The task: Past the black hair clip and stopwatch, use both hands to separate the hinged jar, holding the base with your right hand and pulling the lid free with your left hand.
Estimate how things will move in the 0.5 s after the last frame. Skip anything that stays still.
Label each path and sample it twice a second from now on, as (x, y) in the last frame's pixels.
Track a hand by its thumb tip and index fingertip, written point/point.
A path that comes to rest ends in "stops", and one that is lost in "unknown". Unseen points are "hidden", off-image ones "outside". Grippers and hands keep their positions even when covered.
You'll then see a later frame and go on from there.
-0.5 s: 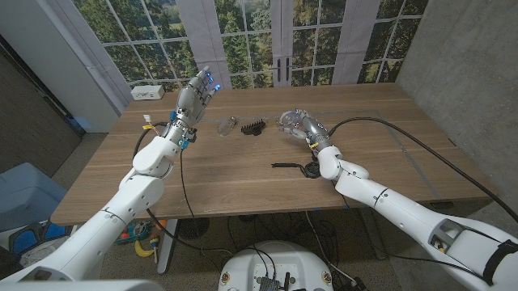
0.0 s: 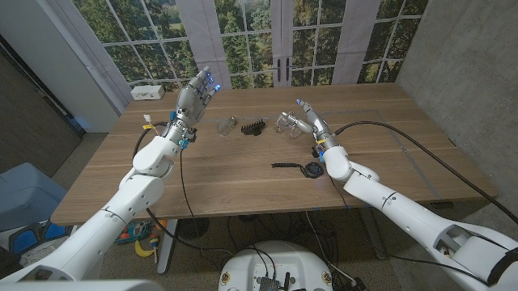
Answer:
right robot hand: (282, 113)/(298, 100) (293, 99)/(298, 92)

